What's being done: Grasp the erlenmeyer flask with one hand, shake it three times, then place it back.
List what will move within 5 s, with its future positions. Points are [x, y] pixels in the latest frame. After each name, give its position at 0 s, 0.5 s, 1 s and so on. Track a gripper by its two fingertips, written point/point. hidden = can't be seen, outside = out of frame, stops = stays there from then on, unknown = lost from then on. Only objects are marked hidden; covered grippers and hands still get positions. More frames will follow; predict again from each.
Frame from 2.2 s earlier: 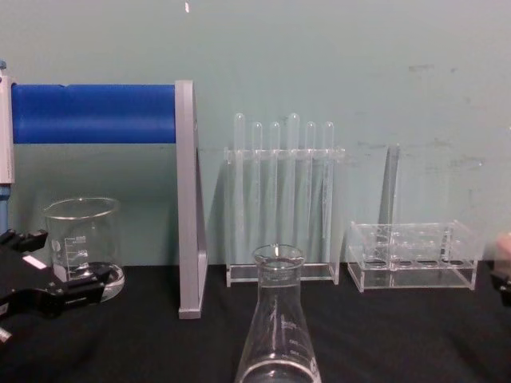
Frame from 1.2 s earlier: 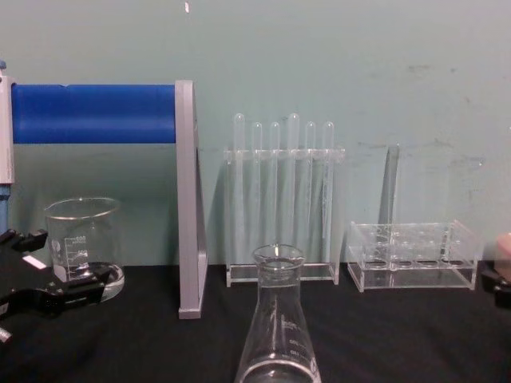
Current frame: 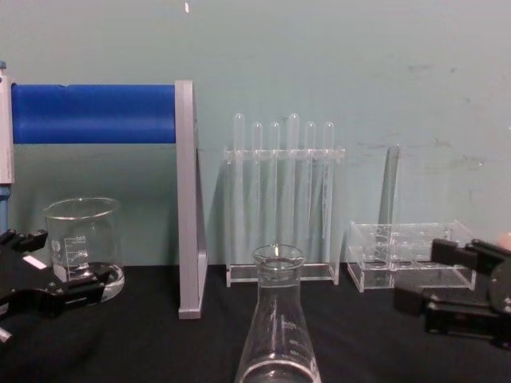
robot's right gripper: [400, 290]/[437, 247] [343, 305]/[378, 261] [297, 303]/[332, 261] [271, 293]/[308, 254] [257, 294]/[294, 257] [250, 294]/[287, 257] [247, 295]/[285, 257] [249, 294]/[287, 257] [249, 295]/[287, 257] [249, 294]/[286, 257] [255, 286]/[278, 263]

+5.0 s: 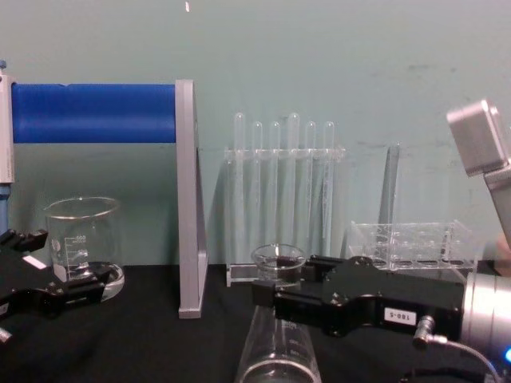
glass erlenmeyer flask: [279, 326] [279, 325] [276, 315] [290, 267] [353, 208] [407, 194] [358, 198] [235, 215] [253, 206] [400, 196] [433, 194]
robot's right gripper: [255, 286]/[278, 263] [259, 283]/[276, 266] [253, 282]/[271, 266] [266, 209]/[287, 197] [346, 139]/[372, 133] [416, 133]/[446, 129] [356, 137]/[383, 130] [207, 151]/[234, 141] [224, 143]/[251, 134] [401, 133]/[430, 127] [449, 134]/[481, 129]

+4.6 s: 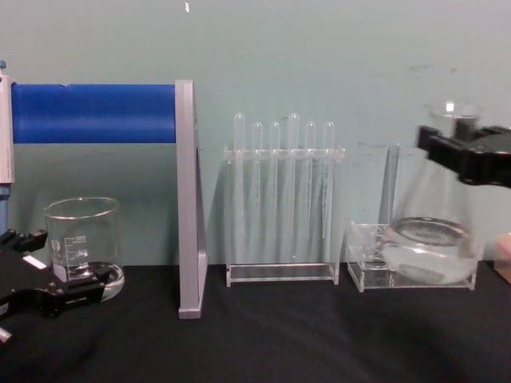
glass erlenmeyer flask: [434, 194] [433, 194] [411, 194] [389, 193] [375, 194] [393, 198] [336, 209] [281, 210] [280, 208] [314, 209] [348, 210]
robot's right gripper: [431, 134]/[461, 128] [430, 134]/[460, 129] [276, 147]/[303, 139] [248, 144]/[274, 136] [403, 136]/[432, 131] [478, 140]/[509, 136] [320, 148]/[347, 141] [223, 156]/[250, 147] [307, 137]/[334, 130] [454, 135]/[486, 131] [414, 143]/[445, 137]

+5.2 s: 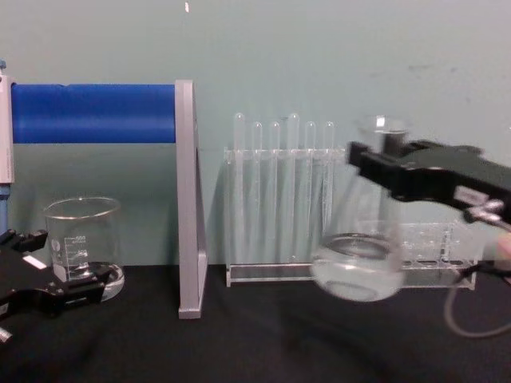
glass erlenmeyer flask: [362, 210] [285, 219] [280, 229] [287, 261] [290, 294] [289, 309] [288, 317] [287, 322] stops
robot's right gripper: [363, 149]/[391, 142] [269, 158]/[296, 149] [267, 166]/[293, 155] [272, 200]/[296, 187] [272, 238]/[293, 223] [270, 260]/[290, 244] [268, 271]/[289, 256] [267, 276]/[287, 261] [266, 279]/[286, 264] stops

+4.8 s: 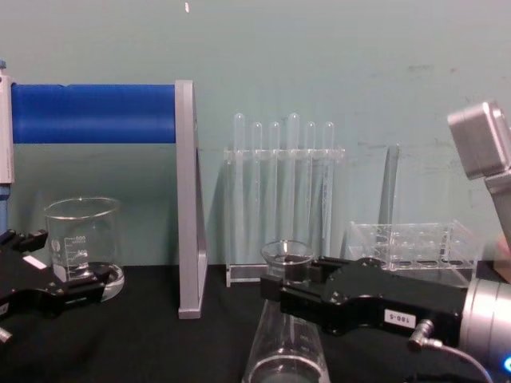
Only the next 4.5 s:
robot's right gripper: [265, 280]/[285, 264] [260, 285]/[290, 262] [254, 291]/[298, 257] [255, 290]/[299, 256] [281, 307]/[324, 268] [385, 277]/[436, 248] [429, 268]/[491, 252] [413, 286]/[473, 270] stops

